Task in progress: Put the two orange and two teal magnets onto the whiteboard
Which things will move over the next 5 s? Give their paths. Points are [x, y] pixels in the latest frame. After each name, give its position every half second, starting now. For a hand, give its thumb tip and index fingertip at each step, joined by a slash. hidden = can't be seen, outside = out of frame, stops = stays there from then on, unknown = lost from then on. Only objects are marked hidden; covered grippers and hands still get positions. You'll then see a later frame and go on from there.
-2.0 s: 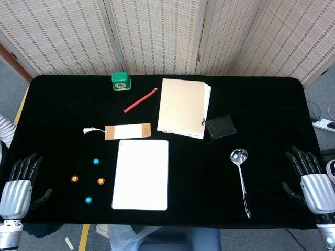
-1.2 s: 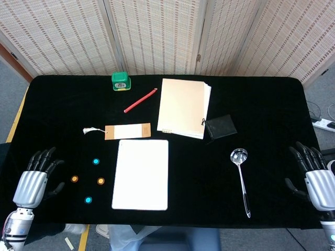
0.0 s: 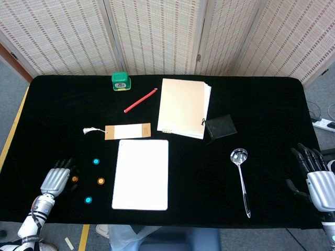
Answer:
orange round magnet: [74, 179] [74, 179] [75, 179] [84, 178] [110, 174] [127, 170] [134, 164] stops
left robot hand: [76, 185]/[78, 172] [75, 184]/[76, 174] [75, 184]/[76, 176] [83, 182]/[85, 174] [109, 178]/[113, 170] [126, 175]/[130, 166] [130, 169]/[137, 156] [111, 181]/[116, 171] [101, 186]/[105, 176] stops
right robot hand: [287, 180]/[292, 149] [287, 180]/[292, 149] [288, 181]/[293, 149] [289, 181]/[294, 149] [292, 181]/[298, 149] [294, 180]/[300, 148] [294, 180]/[300, 148] [291, 180]/[296, 148] [288, 180]/[292, 148] stops

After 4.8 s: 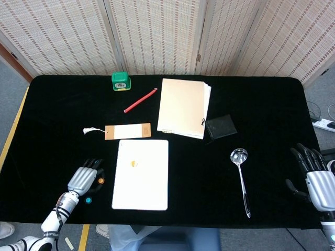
orange round magnet: [100, 181] [105, 178] [115, 170] [122, 164] stops
teal round magnet: hidden hidden hidden [96, 162] hidden [96, 162] [96, 162] [97, 163] [106, 169] [116, 180] [122, 183]
left robot hand: [101, 185]/[103, 177] [105, 182]/[107, 174] [115, 174]/[118, 167] [123, 168]/[126, 161] [121, 166]/[125, 156] [106, 165]/[109, 155] [96, 165]/[98, 157] [96, 166]/[98, 159] [104, 173]/[106, 165] [114, 184]/[118, 176] [119, 186]/[124, 177]

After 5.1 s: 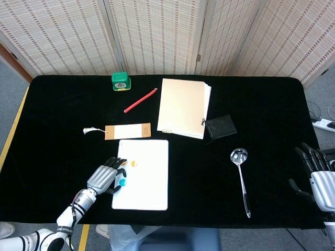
teal round magnet: hidden [88, 200] [88, 200] [88, 200] [88, 201] [89, 200] [98, 192] [128, 183] [139, 184] stops
left robot hand: [120, 186]/[126, 176] [105, 184]/[109, 172] [87, 198]/[91, 187] [86, 204]/[89, 195] [86, 205]/[89, 197] [87, 204]/[91, 196] [97, 197]/[100, 188] [126, 187]/[131, 178] [137, 187]/[141, 180] [136, 187]/[141, 179] [135, 188]/[143, 173]
right robot hand: [290, 179]/[296, 148] [287, 179]/[292, 147] [282, 179]/[285, 147] [281, 180]/[284, 149] [282, 180]/[285, 149] [283, 180]/[286, 149] [284, 180]/[288, 149] [286, 180]/[290, 149] stops

